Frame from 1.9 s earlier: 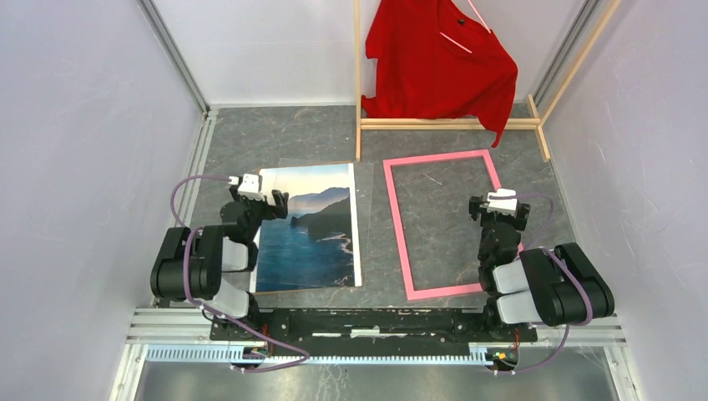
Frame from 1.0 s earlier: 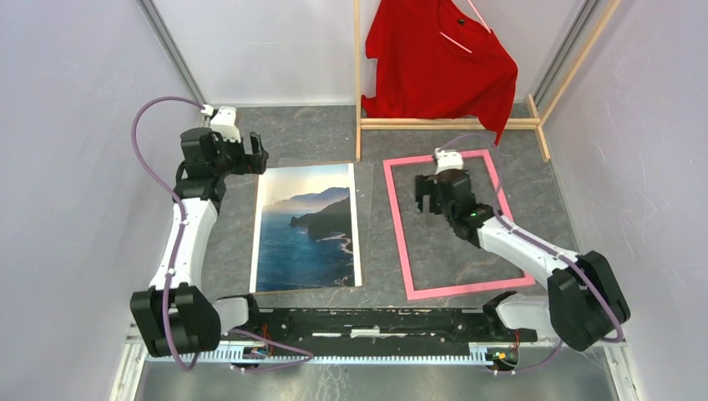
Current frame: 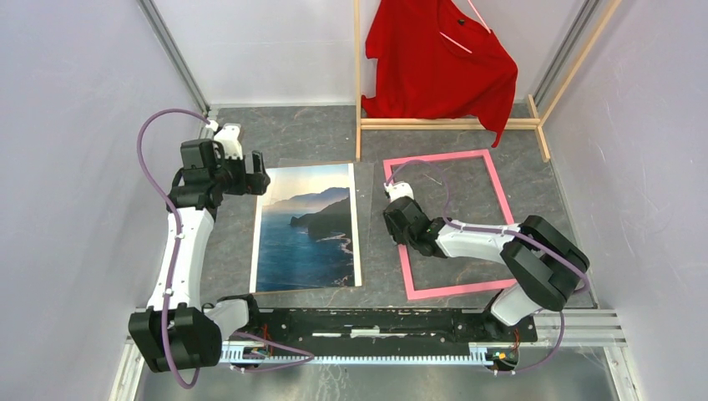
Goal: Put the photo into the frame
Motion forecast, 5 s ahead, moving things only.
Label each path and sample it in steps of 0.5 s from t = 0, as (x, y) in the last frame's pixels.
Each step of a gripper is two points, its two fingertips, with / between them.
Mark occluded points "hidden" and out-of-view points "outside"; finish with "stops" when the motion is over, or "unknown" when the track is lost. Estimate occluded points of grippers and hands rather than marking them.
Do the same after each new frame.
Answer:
pink wooden picture frame: (452, 223) (441, 204) (422, 194) (404, 194) (395, 195) (401, 193) (410, 191) (425, 188) (436, 187) (437, 188) (417, 208)
clear plastic sheet: (319, 223) (319, 223) (319, 223) (319, 223) (319, 223) (319, 223) (319, 223) (319, 223) (319, 223) (319, 223) (305, 225)
robot's left gripper: (238, 176)/(268, 179) (240, 180)/(270, 184) (268, 174)/(294, 184) (308, 153)/(334, 165) (324, 142)/(352, 153) (352, 133)/(380, 146) (369, 128)/(397, 142) (378, 123)/(406, 137) (355, 128)/(383, 144) (333, 125)/(362, 141) (330, 133)/(358, 150)
robot's right gripper: (394, 231)/(408, 226) (393, 217)/(397, 216) (378, 183)/(382, 184) (376, 175)/(380, 177) (374, 167)/(376, 170) (385, 158)/(393, 168) (399, 146)/(418, 150) (417, 157)/(433, 157) (451, 152)/(459, 152) (463, 157)/(471, 158) (463, 199)/(471, 198)

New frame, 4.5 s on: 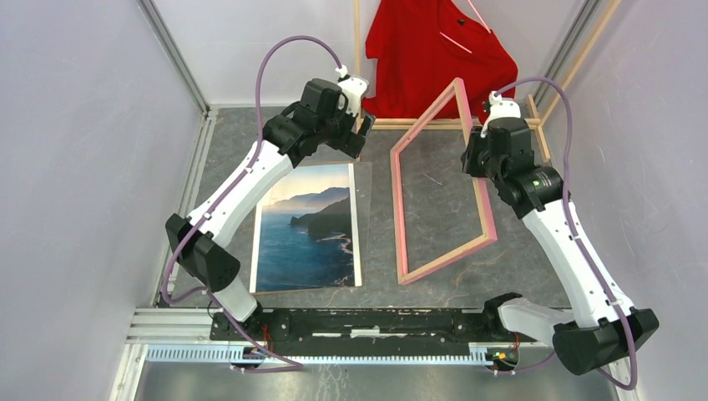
pink wooden picture frame: (437, 188) (415, 210) (418, 218) (418, 216) (422, 220) (423, 220) stops
clear plastic sheet: (319, 223) (303, 225) stops
robot's left gripper: (333, 126)/(362, 142) (330, 133)/(358, 150) (327, 154)/(352, 174) (329, 154)/(353, 174) (326, 150)/(351, 171) (281, 136)/(310, 148) (241, 156)/(271, 162) (230, 173)/(261, 180) (234, 196)/(263, 202) (210, 188)/(241, 194) (211, 200)/(237, 205)
robot's right gripper: (464, 158)/(472, 158) (464, 200)/(472, 199) (474, 217)/(481, 216) (474, 219)/(482, 218) (473, 225)/(496, 220) (428, 197)/(458, 193) (357, 211)/(379, 204) (364, 218)/(377, 214) (370, 223)/(384, 218) (337, 199)/(362, 190) (340, 199)/(363, 194)

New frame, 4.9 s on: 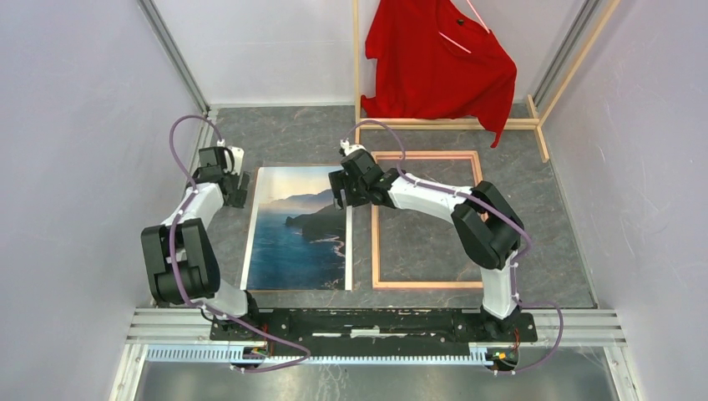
clear plastic sheet: (303, 225) (303, 225) (303, 225) (303, 225) (303, 225) (303, 225) (303, 225) (302, 225) (298, 221) (305, 216) (331, 209)
robot's left gripper: (209, 197)/(236, 202) (213, 201)/(241, 206) (221, 198)/(248, 204) stops
robot's right gripper: (337, 202)/(360, 196) (341, 194)/(363, 192) (335, 189)/(356, 189) (334, 186)/(354, 187) (335, 183)/(357, 183) (338, 183)/(360, 184) (333, 185)/(353, 186) (330, 180)/(350, 181) (327, 181)/(344, 183) (319, 181)/(329, 184) (333, 200)/(333, 200)

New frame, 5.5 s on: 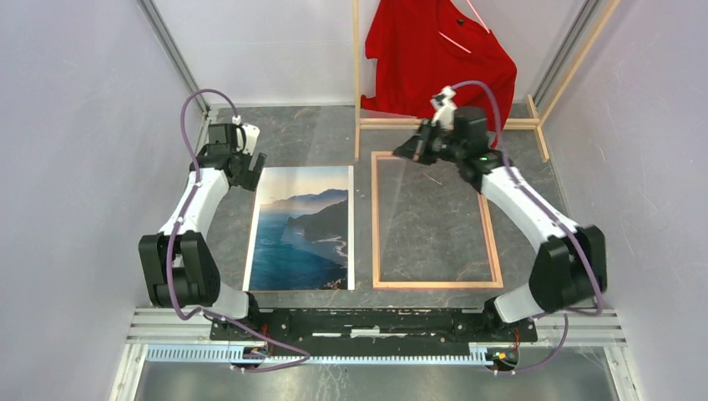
clear plastic sheet: (357, 200) (388, 210) (388, 214) (388, 214) (388, 214) (388, 214) (388, 212) (387, 212) (390, 211) (411, 197) (431, 185)
robot's left gripper: (221, 173)/(251, 183) (269, 174)/(293, 193) (272, 178)/(295, 199) (281, 179)/(302, 199) (294, 184)/(313, 206) (297, 190)/(314, 212) (303, 191)/(319, 215) (306, 194)/(321, 218) (305, 196)/(321, 220) (303, 196)/(319, 220) (324, 162)/(346, 184)
robot's right gripper: (394, 153)/(394, 153) (443, 190)/(455, 192) (447, 212)/(474, 219) (435, 235)/(457, 246) (417, 249)/(437, 260) (406, 246)/(421, 259) (408, 230)/(415, 244) (409, 224)/(415, 237) (406, 228)/(413, 237) (410, 222)/(410, 222) (456, 196)/(456, 196)

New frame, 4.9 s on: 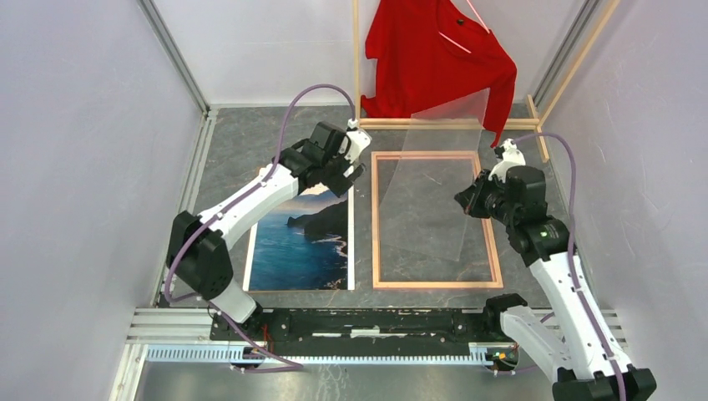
pink wooden picture frame: (431, 219) (431, 219) (431, 219) (421, 224) (413, 229) (413, 229) (412, 229) (410, 230) stops
clear plastic sheet: (429, 185) (449, 181) (463, 177) (453, 180) (442, 182) (421, 193) (404, 205) (404, 214) (404, 223) stops
robot's left gripper: (323, 162)/(345, 184) (355, 194)/(377, 211) (365, 200)/(381, 212) (363, 206)/(371, 213) (349, 208)/(364, 221) (326, 166)/(351, 183) (300, 174)/(325, 188) (313, 198)/(335, 216) (316, 206)/(336, 225) (318, 207)/(337, 227) (323, 210)/(341, 231)
robot's right gripper: (455, 196)/(455, 196) (483, 188)/(483, 188) (482, 192)/(482, 192) (477, 188)/(477, 188) (463, 190)/(463, 190) (446, 193)/(446, 193) (428, 215)/(428, 215) (439, 230)/(439, 230) (442, 235)/(442, 235) (442, 237)/(442, 237) (438, 232)/(438, 232)

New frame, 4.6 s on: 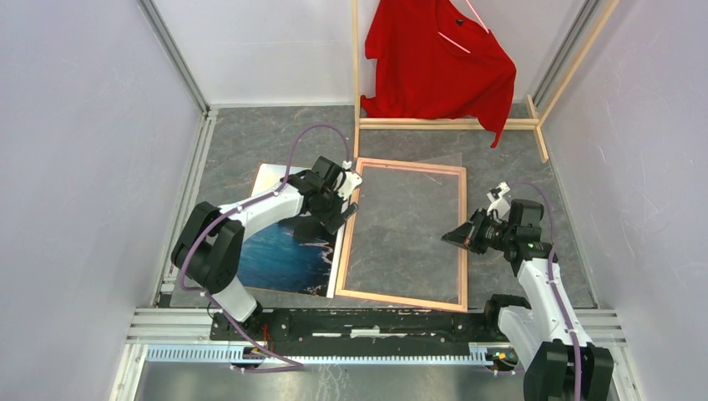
clear plastic sheet: (404, 227) (401, 223) (400, 222) (401, 222) (402, 226) (403, 228) (404, 229) (400, 225) (395, 218) (389, 210) (387, 208)
robot's right gripper: (442, 237)/(442, 237) (437, 230)/(437, 230) (434, 227)/(434, 227) (432, 227)/(433, 227) (431, 225)/(434, 228) (435, 221)/(453, 227) (430, 225)/(445, 233) (431, 209)/(438, 213) (423, 207)/(426, 208) (416, 201)/(418, 203) (413, 197)/(414, 198)

